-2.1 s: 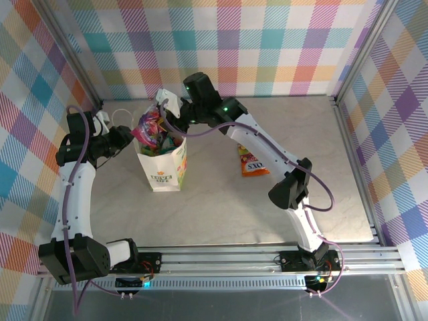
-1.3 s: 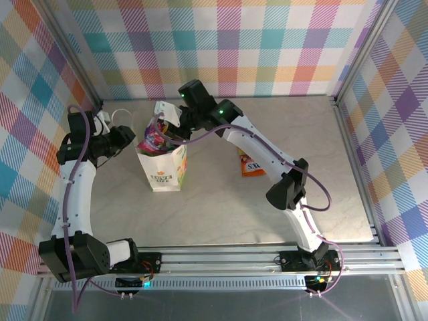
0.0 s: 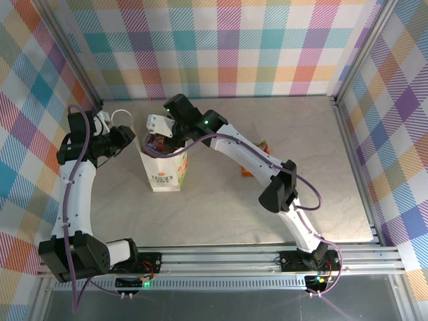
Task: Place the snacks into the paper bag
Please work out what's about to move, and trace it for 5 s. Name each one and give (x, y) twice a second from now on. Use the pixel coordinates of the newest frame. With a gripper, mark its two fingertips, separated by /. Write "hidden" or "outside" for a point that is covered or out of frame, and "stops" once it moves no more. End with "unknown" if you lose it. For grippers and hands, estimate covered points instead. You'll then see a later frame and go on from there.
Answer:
robot's left gripper: (128, 140)/(133, 135) (128, 140)/(133, 135) (128, 140)/(132, 135) (127, 140)/(132, 135) (127, 142)/(132, 137) (127, 141)/(132, 136) (127, 140)/(133, 135) (132, 142)/(138, 137) (135, 142)/(142, 138) stops
robot's right gripper: (166, 140)/(168, 127) (163, 129)/(169, 114) (170, 124)/(178, 108) (195, 141)/(205, 125) (226, 140)/(239, 128) (250, 146)/(264, 140) (258, 143)/(272, 141) (267, 142)/(280, 143) (273, 146)/(286, 150) (273, 148)/(287, 155) (268, 147)/(282, 154)

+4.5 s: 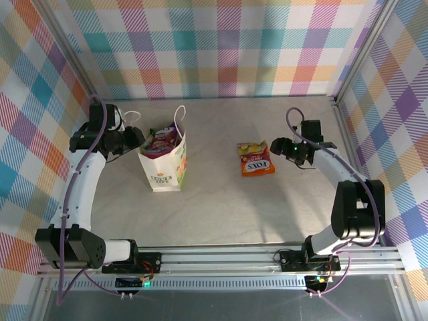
orange Fox's candy packet: (255, 159) (255, 159) (255, 159) (255, 159) (255, 159) (255, 157) (259, 158) (263, 159) (263, 156) (259, 146) (252, 137)
robot's right gripper: (273, 148)/(287, 155) (268, 147)/(282, 154) (263, 150)/(276, 158) (258, 153)/(271, 160) (256, 156)/(268, 161) (259, 157)/(264, 159) (262, 158)/(265, 159) (266, 158)/(268, 159) (266, 155)/(268, 155) (264, 146)/(266, 146) (259, 137)/(261, 137)

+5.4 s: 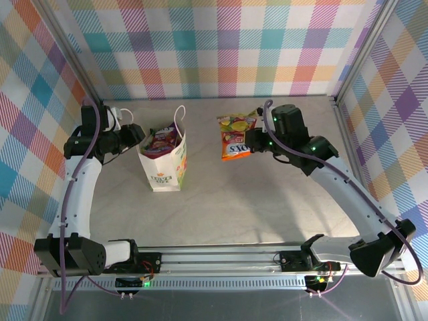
orange Fox's candy packet: (237, 136) (220, 129) (206, 127) (187, 126) (170, 124) (154, 122) (146, 121) (137, 120) (138, 122) (148, 120) (154, 124)
robot's left gripper: (133, 140)/(141, 135) (131, 139)/(140, 134) (129, 139)/(137, 134) (127, 141)/(135, 135) (125, 140)/(133, 135) (123, 141)/(131, 136) (122, 142)/(130, 136) (121, 142)/(129, 136) (118, 143)/(126, 137) (120, 140)/(128, 134) (123, 134)/(124, 134)
robot's right gripper: (245, 136)/(247, 136) (230, 130)/(232, 129) (217, 127)/(219, 126) (199, 126)/(201, 125) (182, 121)/(184, 120) (165, 119)/(167, 118) (155, 119)/(157, 118) (148, 118)/(149, 118) (148, 120)/(150, 120) (155, 119)/(157, 119) (161, 123)/(163, 123)

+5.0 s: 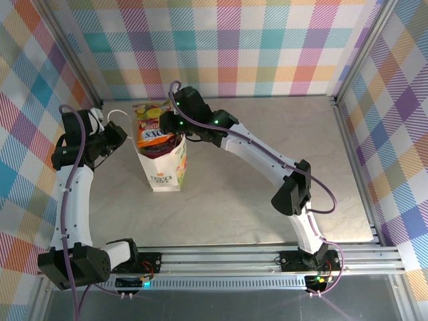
orange Fox's candy packet: (154, 124) (156, 128) (158, 132) (159, 136) (160, 140) (160, 140) (160, 139) (160, 139) (160, 139) (160, 139) (163, 137)
robot's left gripper: (123, 134)/(123, 134) (122, 135)/(122, 135) (123, 136)/(123, 135) (123, 136)/(123, 135) (123, 136)/(123, 136) (123, 137)/(125, 135) (123, 136)/(126, 133) (119, 135)/(124, 131) (113, 130)/(119, 126) (116, 123)/(121, 120) (125, 117)/(125, 117)
robot's right gripper: (161, 123)/(163, 123) (163, 125)/(165, 125) (162, 131)/(164, 131) (163, 137)/(165, 137) (160, 136)/(169, 136) (159, 123)/(170, 123) (172, 125)/(184, 126) (182, 125)/(195, 125) (170, 123)/(185, 122) (173, 116)/(179, 116) (175, 115)/(176, 115)

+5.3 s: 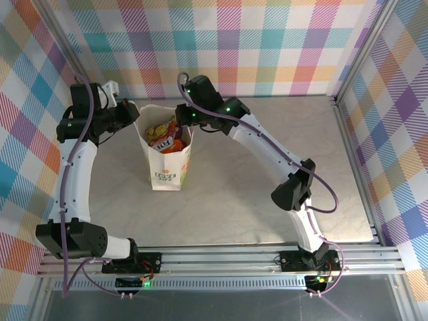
purple candy packet: (169, 138) (192, 137) (215, 135) (219, 135) stops
orange Fox's candy packet: (165, 136) (188, 135) (211, 133) stops
white paper bag: (165, 146) (188, 145) (211, 143) (215, 144) stops
robot's left gripper: (138, 111)/(138, 111) (162, 107)/(162, 107) (178, 108)/(178, 108) (168, 110)/(176, 107) (148, 122)/(167, 118) (131, 141)/(154, 136) (122, 154)/(148, 150) (125, 165)/(149, 160) (132, 161)/(154, 157) stops
robot's right gripper: (179, 114)/(180, 114) (215, 107)/(216, 107) (242, 104)/(244, 104) (239, 111)/(251, 113) (257, 120)/(279, 123) (281, 137)/(306, 141) (292, 154)/(316, 161) (307, 155)/(329, 164) (301, 157)/(322, 165) (280, 156)/(300, 155) (280, 154)/(301, 154)

